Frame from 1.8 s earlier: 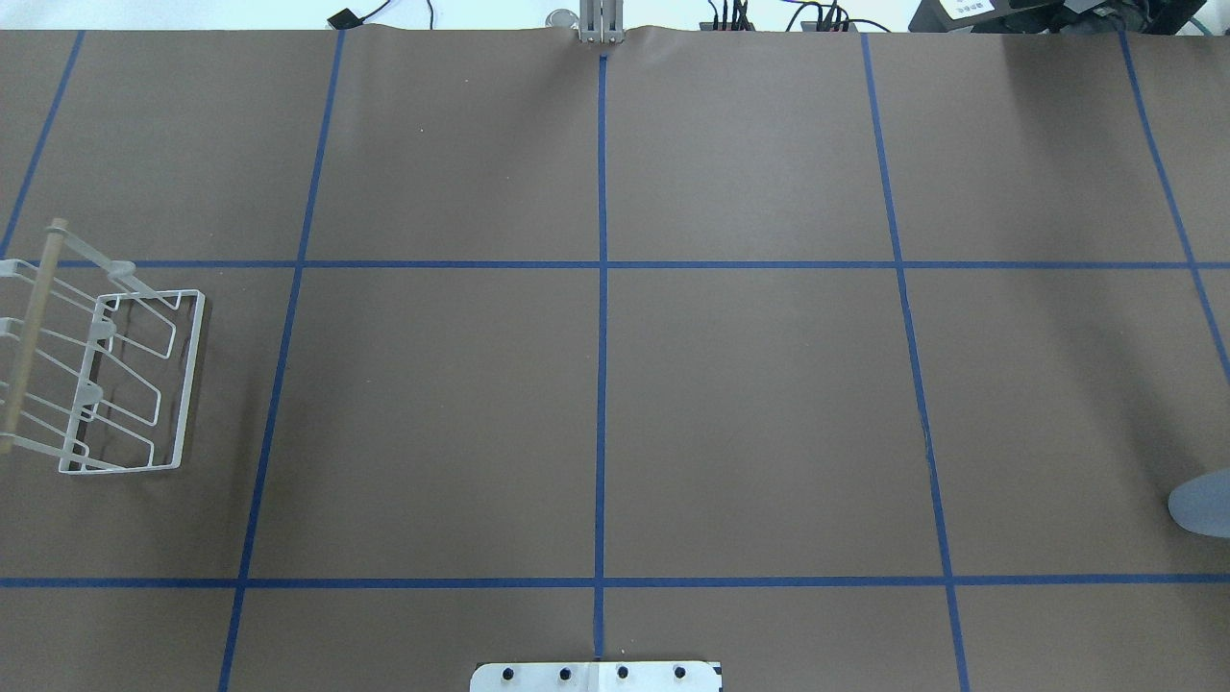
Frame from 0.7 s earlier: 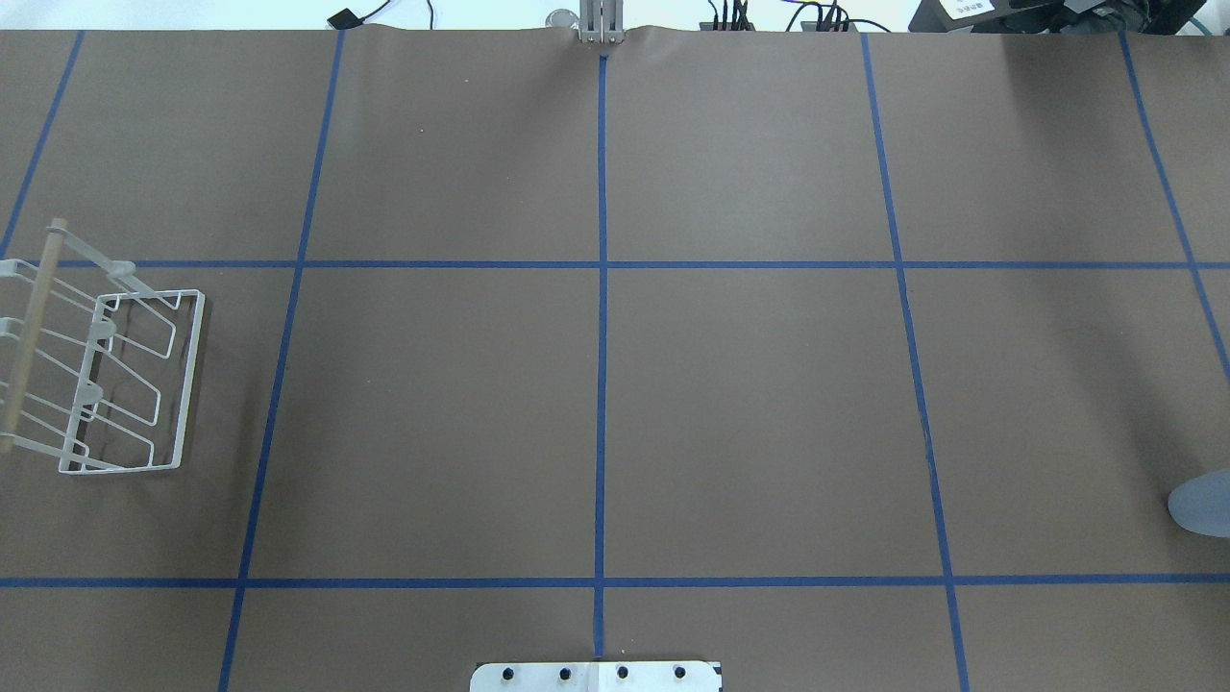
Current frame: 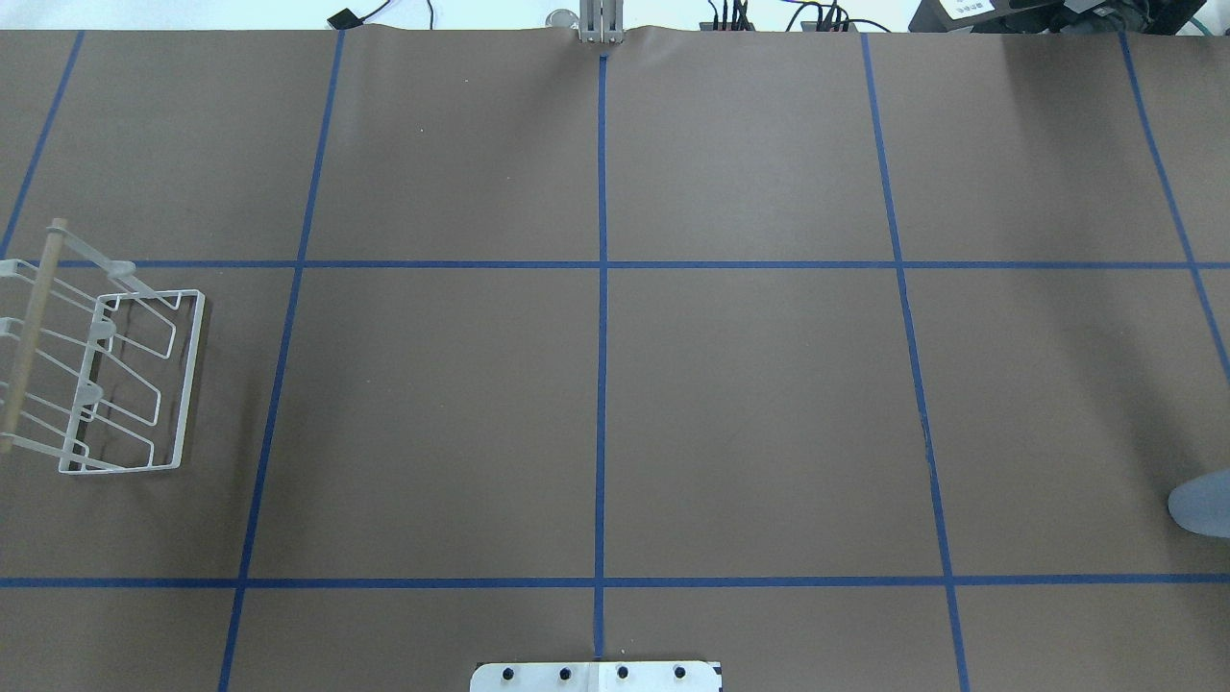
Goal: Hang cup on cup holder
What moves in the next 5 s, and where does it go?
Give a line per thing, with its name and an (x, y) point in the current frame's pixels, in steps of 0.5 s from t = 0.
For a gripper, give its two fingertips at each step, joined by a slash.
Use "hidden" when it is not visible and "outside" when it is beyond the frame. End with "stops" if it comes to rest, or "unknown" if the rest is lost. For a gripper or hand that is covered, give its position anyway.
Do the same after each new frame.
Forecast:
light blue cup: (1218, 504) (1218, 504) (1218, 504) (1218, 504) (1218, 504) (1218, 504) (1218, 504) (1216, 505) (1214, 499) (1191, 430) (1108, 296)
robot's right gripper: outside outside outside outside outside outside outside outside outside outside (1139, 282)/(1142, 283)

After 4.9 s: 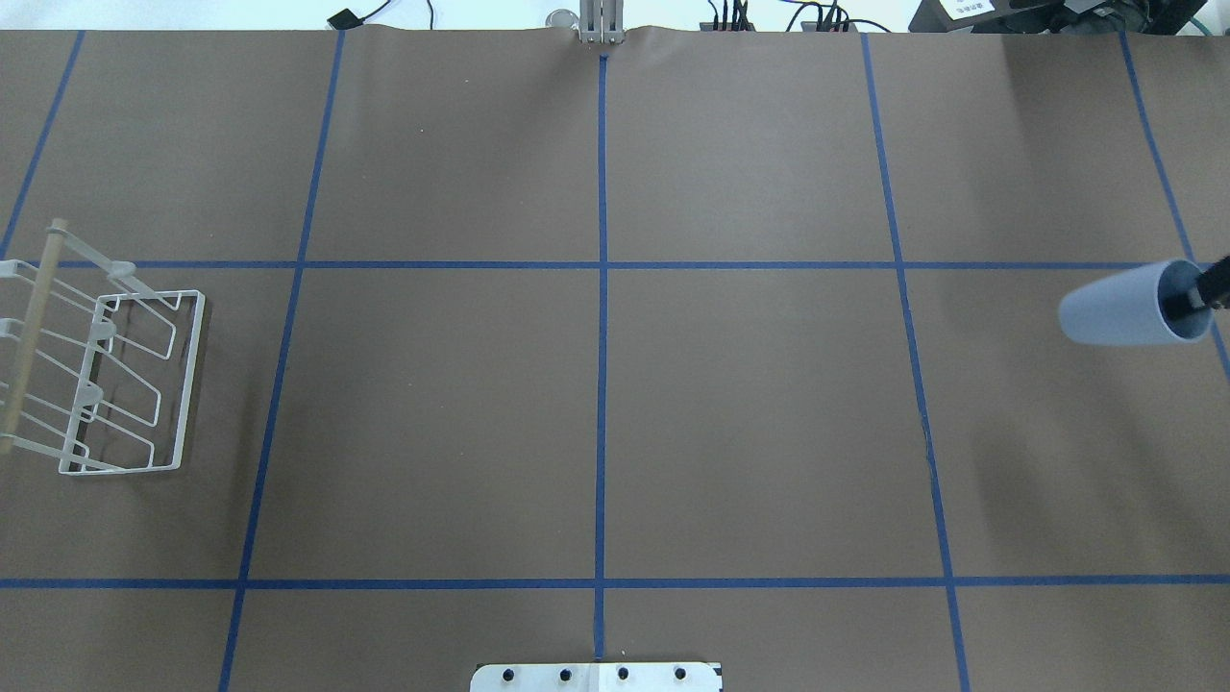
light blue cup: (1134, 306) (957, 238) (780, 171) (703, 159) (650, 161) (597, 163) (576, 190) (572, 223) (570, 256) (568, 282) (567, 284)
robot's left gripper: outside outside (148, 162)/(207, 144) (363, 196)/(412, 161) (437, 207)/(471, 151) (462, 216)/(466, 134) (497, 258)/(480, 166) (502, 253)/(477, 155) (522, 288)/(500, 191) (536, 306)/(514, 207) (548, 326)/(527, 227)
robot's right gripper: (1164, 311)/(1167, 312) (933, 179)/(937, 180) (802, 174)/(806, 176) (719, 204)/(723, 206) (637, 201)/(640, 205) (618, 198)/(619, 202) (602, 244)/(603, 249) (610, 278)/(610, 282) (604, 293)/(605, 297) (597, 317)/(598, 321) (596, 318)/(597, 322)

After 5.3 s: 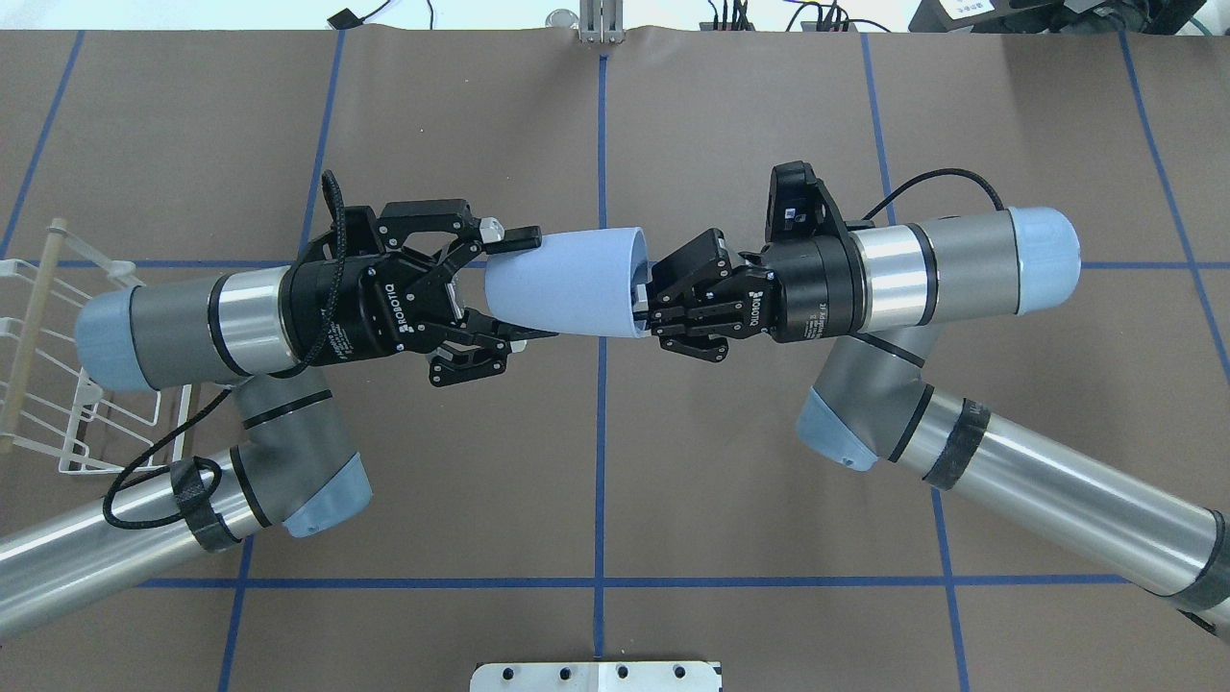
light blue cup: (567, 283) (559, 280) (530, 247) (439, 121) (316, 86) (222, 101) (148, 93) (110, 114) (87, 159) (92, 215) (97, 259)
robot's left gripper: (552, 322)/(533, 236) (547, 318)/(529, 242) (492, 251)/(466, 178) (421, 151)/(413, 88) (285, 103)/(308, 59) (190, 107)/(218, 68) (102, 84)/(140, 59) (81, 105)/(128, 87) (24, 144)/(88, 137) (43, 208)/(108, 204) (54, 235)/(118, 233)
robot's right gripper: (597, 316)/(598, 321) (635, 285)/(642, 333) (782, 218)/(776, 277) (969, 198)/(971, 232) (1031, 209)/(1051, 228) (1066, 207)/(1098, 218) (1126, 194)/(1176, 187) (1167, 200)/(1222, 183) (1188, 187)/outside (1211, 204)/outside (1217, 209)/outside

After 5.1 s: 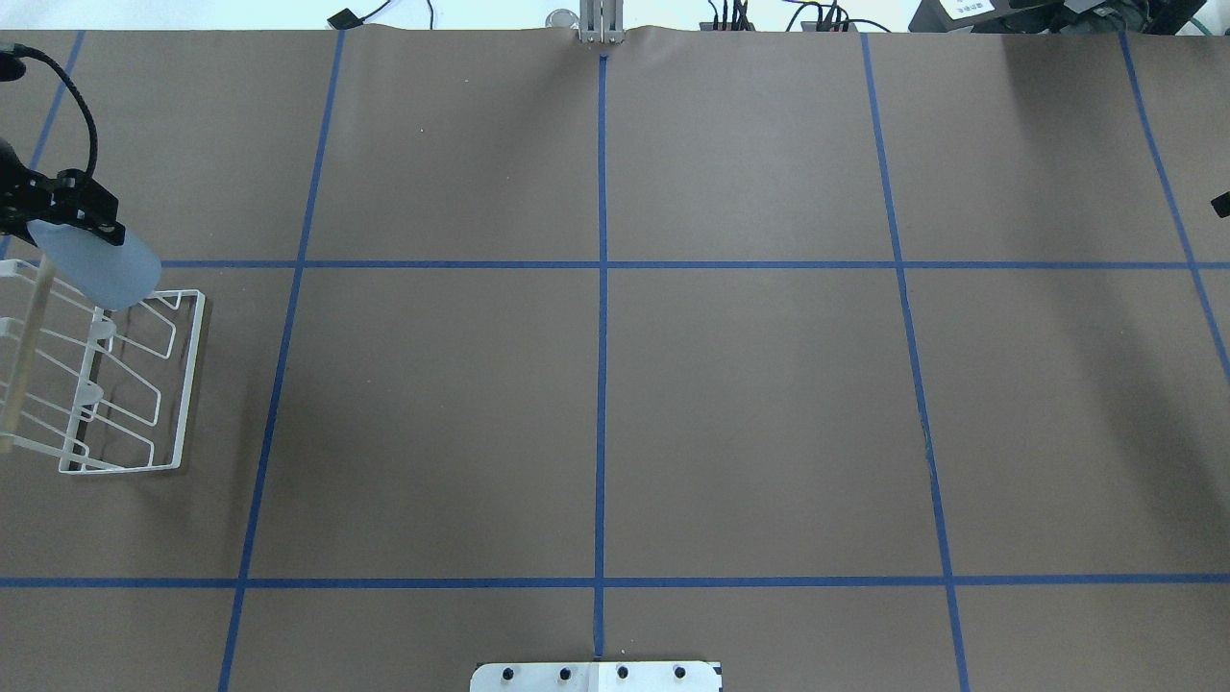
light blue cup: (98, 263) (106, 281) (124, 291) (148, 298) stops
robot's left gripper: (54, 239)/(119, 237) (65, 261)/(128, 260) (67, 266)/(132, 265) (54, 259)/(138, 258) (10, 234)/(97, 235) outside outside outside outside stops
robot's right gripper: (1217, 210)/outside (1217, 211)/outside (1216, 210)/outside (1219, 206)/outside outside outside outside outside outside stops

